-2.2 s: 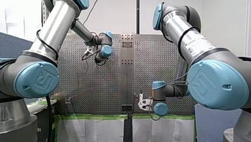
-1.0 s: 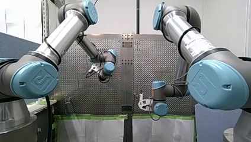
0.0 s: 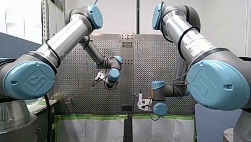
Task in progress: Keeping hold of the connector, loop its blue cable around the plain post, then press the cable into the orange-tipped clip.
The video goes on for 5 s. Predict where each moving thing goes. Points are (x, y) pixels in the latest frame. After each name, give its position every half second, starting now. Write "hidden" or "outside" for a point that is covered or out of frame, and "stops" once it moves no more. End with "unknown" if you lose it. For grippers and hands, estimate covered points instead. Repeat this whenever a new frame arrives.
blue cable with connector: (119, 93) (122, 96) (125, 97) (126, 98) (127, 98) (128, 98) (128, 99) (127, 100) (127, 99) stops
robot's left gripper: (111, 85) (116, 93) (121, 95) (126, 101) (124, 100) (125, 95) (128, 100) (125, 102) (125, 95) (129, 94) (128, 95)
robot's right gripper: (151, 101) (150, 101) (150, 101) (149, 101) (149, 101) (149, 101) (149, 101) (147, 101) (148, 101) (146, 101) (145, 101)

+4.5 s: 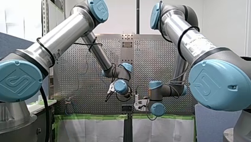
robot's left gripper: (129, 94) (128, 95) (129, 97) (131, 97) (136, 98) (133, 97) stops

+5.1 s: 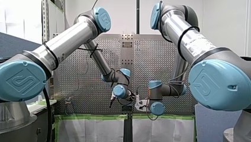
robot's left gripper: (132, 98) (133, 96) (132, 95) (131, 100) (130, 100) (131, 98) (132, 98) (131, 101) (130, 98) (129, 96) (128, 95)
robot's right gripper: (148, 102) (152, 101) (153, 100) (153, 101) (153, 105) (155, 103) (157, 102) (158, 101) (161, 100) (160, 98) (160, 96)

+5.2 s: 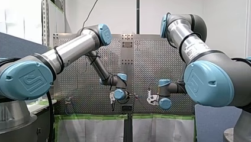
robot's left gripper: (128, 95) (126, 98) (125, 95) (128, 96) (127, 103) (130, 105) (135, 102) (134, 102) (128, 104) (126, 104) (123, 105)
robot's right gripper: (160, 96) (160, 97) (160, 98) (160, 99) (160, 99) (160, 99) (160, 99) (160, 99) (159, 100) (159, 101) (159, 104)

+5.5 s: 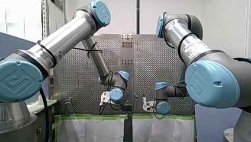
robot's left gripper: (121, 102) (120, 101) (120, 101) (120, 101) (120, 101) (121, 100) (121, 100) (123, 99) (125, 101) stops
robot's right gripper: (155, 104) (157, 101) (158, 107) (155, 109) (148, 106) (148, 108) (151, 111) (149, 102) stops

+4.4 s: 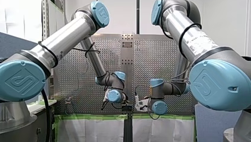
blue cable with connector: (125, 99) (126, 98) (126, 97) (126, 96) (127, 94) (127, 93) (127, 95) stops
robot's left gripper: (126, 99) (127, 99) (121, 97) (122, 93) (125, 83) (124, 82) (125, 87) (123, 89) (123, 94) (123, 92) (123, 96)

